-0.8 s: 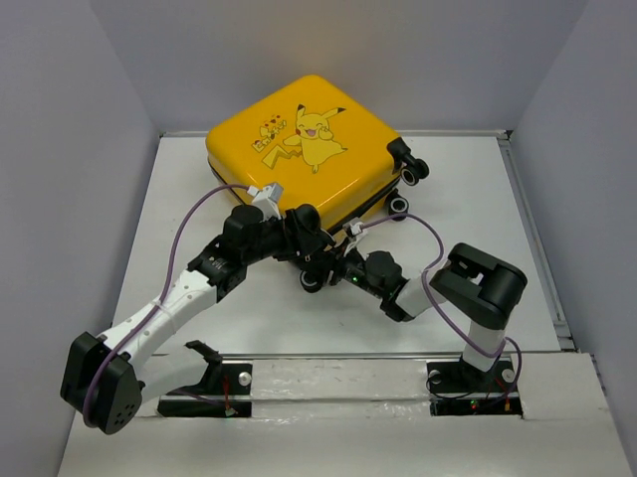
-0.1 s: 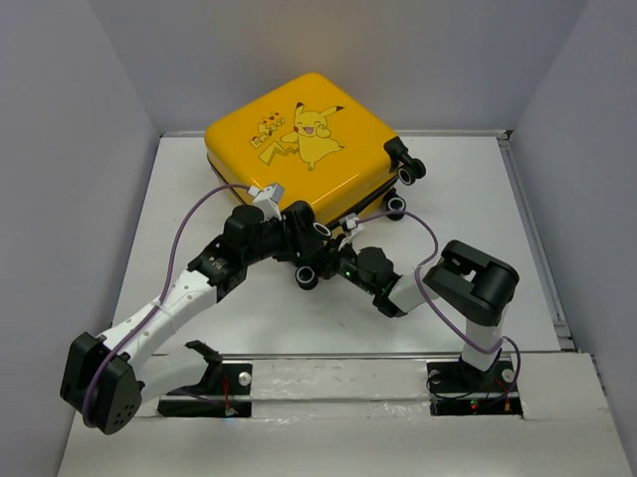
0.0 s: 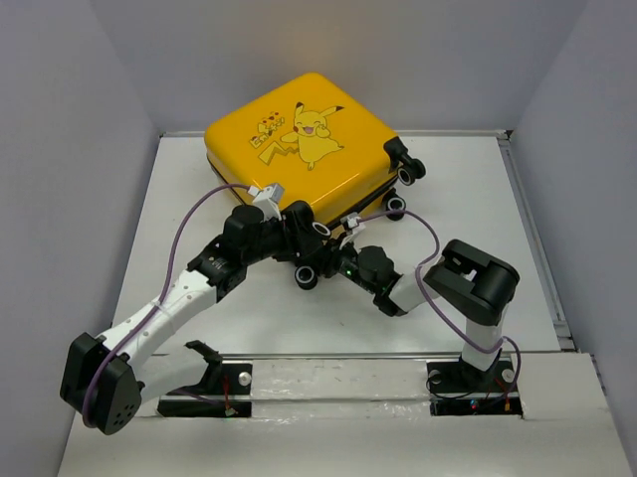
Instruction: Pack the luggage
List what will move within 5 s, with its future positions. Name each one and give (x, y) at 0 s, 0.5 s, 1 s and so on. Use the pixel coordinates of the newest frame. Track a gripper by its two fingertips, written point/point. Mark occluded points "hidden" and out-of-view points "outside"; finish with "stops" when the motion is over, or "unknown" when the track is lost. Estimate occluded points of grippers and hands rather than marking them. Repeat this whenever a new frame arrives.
robot's left gripper: (308, 244)/(322, 242) (303, 244)/(318, 243) (300, 244)/(315, 244) (293, 242)/(309, 241) (293, 245)/(308, 244) (301, 248)/(306, 247) (302, 248)/(306, 247) (302, 248)/(306, 247) (298, 248)/(303, 247) (268, 259)/(277, 256) (275, 252)/(289, 250)
robot's right gripper: (301, 252)/(306, 250) (295, 252)/(300, 250) (288, 257)/(294, 254) (281, 260)/(286, 257) (288, 263)/(298, 255) (307, 243)/(323, 232) (289, 221)/(314, 216) (284, 227)/(309, 225) (285, 221)/(300, 223) (285, 223)/(296, 224) (283, 224)/(294, 224)

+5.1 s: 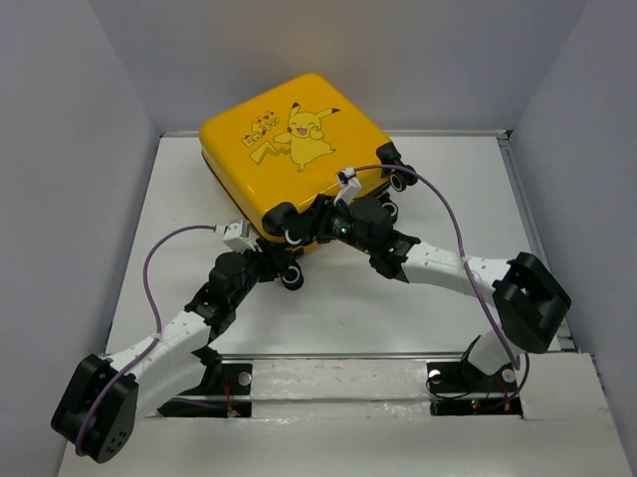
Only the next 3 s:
robot's left gripper: (278, 253)/(291, 251) (286, 251)/(297, 250) (290, 250)/(290, 250) (270, 254)/(270, 254) (256, 249)/(256, 249) (198, 218)/(221, 200) (200, 228)/(230, 225)
robot's right gripper: (283, 224)/(294, 224) (281, 225)/(291, 225) (283, 226)/(292, 225) (309, 229)/(320, 228) (321, 245)/(332, 242) (344, 245)/(344, 245) (405, 244)/(422, 226)

